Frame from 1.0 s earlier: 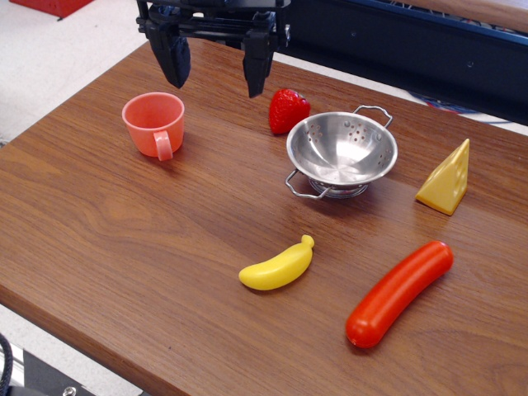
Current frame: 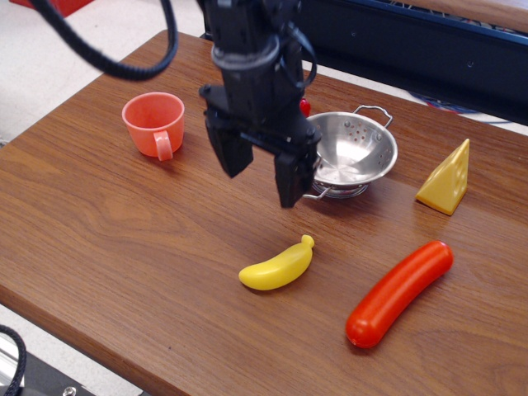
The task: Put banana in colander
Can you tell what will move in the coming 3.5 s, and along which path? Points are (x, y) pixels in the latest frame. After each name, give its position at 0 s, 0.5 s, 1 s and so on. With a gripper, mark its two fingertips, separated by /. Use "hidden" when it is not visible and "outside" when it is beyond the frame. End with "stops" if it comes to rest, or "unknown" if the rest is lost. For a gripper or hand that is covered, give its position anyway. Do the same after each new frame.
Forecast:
yellow toy banana: (279, 266) (279, 266) (279, 266) (279, 253) (312, 162) (345, 121) (343, 155) (344, 156)
black robot gripper: (232, 177)/(287, 207) (249, 234)/(300, 273) (250, 269)/(296, 314) (261, 259)/(288, 278) (298, 170)/(332, 181) (324, 124)/(365, 133) (304, 125)/(359, 134) (297, 104)/(364, 112)

